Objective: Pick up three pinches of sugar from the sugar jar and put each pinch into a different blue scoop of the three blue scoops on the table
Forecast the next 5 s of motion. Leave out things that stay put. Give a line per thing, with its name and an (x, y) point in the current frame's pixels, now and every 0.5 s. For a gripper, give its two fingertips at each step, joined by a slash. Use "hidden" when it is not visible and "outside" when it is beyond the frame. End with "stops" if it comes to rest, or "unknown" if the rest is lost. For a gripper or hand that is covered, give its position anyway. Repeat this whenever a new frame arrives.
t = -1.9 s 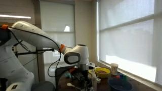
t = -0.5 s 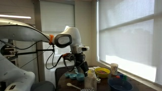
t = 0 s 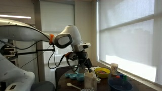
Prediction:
gripper: (91, 72)/(84, 69) (90, 71)/(85, 68) (91, 71)/(88, 70) (92, 74)/(89, 72) (92, 76)/(89, 74) (93, 76)/(91, 74) (92, 76)/(92, 76) (92, 75)/(91, 75) (90, 69)/(90, 68) (84, 65)/(83, 65) (80, 65)/(79, 65)

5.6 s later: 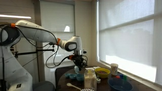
gripper: (81, 70)/(80, 70) (83, 71)/(79, 70) (86, 64)/(79, 62) (89, 64)/(84, 63) (90, 70)/(86, 68) (91, 73)/(89, 72) (92, 76)/(89, 75) (92, 76)/(90, 75) (91, 76)/(91, 76) (91, 74)/(91, 74) (90, 66)/(89, 66)

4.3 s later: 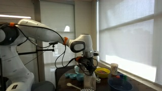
gripper: (91, 76)/(91, 75) (91, 68)/(91, 68) (84, 64)/(84, 64) (76, 63)/(76, 63) (75, 64)/(75, 64) (72, 67)/(72, 67) (71, 72)/(70, 72) (72, 72)/(72, 72) (74, 72)/(71, 72) (79, 65)/(72, 65) (81, 63)/(74, 62)

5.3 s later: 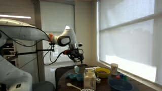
gripper: (82, 63)/(75, 62) (87, 65)/(82, 64) (88, 70)/(87, 69) (89, 72)/(89, 71) (90, 76)/(89, 75) (91, 76)/(89, 75) (90, 76)/(90, 76) (90, 73)/(90, 73) (88, 63)/(88, 63) (77, 62)/(77, 62) (71, 65)/(71, 65)

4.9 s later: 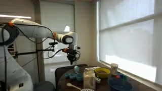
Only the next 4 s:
gripper: (72, 64)/(72, 64) (71, 65)/(71, 65) (68, 68)/(68, 68) (66, 72)/(66, 72) (67, 73)/(67, 72) (68, 73)/(67, 72) (71, 71)/(66, 70) (73, 62)/(66, 61) (74, 57)/(68, 56)

